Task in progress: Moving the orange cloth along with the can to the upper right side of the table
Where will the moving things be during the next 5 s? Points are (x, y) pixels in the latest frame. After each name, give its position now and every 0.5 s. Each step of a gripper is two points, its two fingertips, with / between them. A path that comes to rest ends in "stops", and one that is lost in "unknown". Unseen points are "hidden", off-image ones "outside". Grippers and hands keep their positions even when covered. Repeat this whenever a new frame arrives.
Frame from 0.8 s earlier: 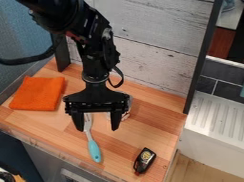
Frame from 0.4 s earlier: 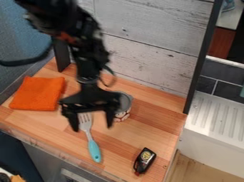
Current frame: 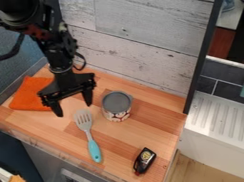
orange cloth: (38, 93) (38, 93) (38, 93) (38, 93) (38, 93) (60, 94) (95, 95) (123, 102) (139, 111) (139, 115) (132, 114)
can with gray lid: (117, 106) (117, 106) (117, 106) (117, 106) (117, 106) (123, 108) (133, 110) (152, 117) (166, 125) stops
black robot gripper: (60, 117)/(89, 106) (48, 107)/(73, 95) (37, 97)/(57, 85) (32, 96)/(49, 83) (31, 100)/(47, 87) (52, 101)/(68, 89) (87, 101)/(103, 89) (114, 107)/(131, 96) (129, 115)/(148, 104) (131, 115)/(152, 103) (128, 104)/(151, 91)

